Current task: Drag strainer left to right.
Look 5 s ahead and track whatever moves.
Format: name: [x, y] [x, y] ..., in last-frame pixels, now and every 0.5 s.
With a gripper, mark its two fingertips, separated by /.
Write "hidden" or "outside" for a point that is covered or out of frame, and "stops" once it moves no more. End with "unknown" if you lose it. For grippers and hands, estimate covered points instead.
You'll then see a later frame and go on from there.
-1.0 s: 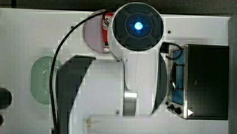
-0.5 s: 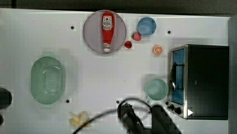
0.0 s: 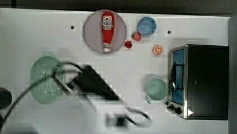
green oval strainer: [48, 80] [48, 80] [48, 80] [48, 80] [53, 81] [57, 80] [62, 79] [73, 80] [90, 79] [108, 79] [125, 79]
gripper: [107, 106]/[88, 83] [65, 98]/[55, 81] [42, 96]/[37, 78] [51, 93]/[50, 78] [65, 90]/[65, 76] [65, 85]/[65, 70] [73, 87]/[74, 73] [85, 88]/[86, 73] [99, 87]/[101, 72] [118, 87]/[119, 72] [133, 86]/[135, 72]

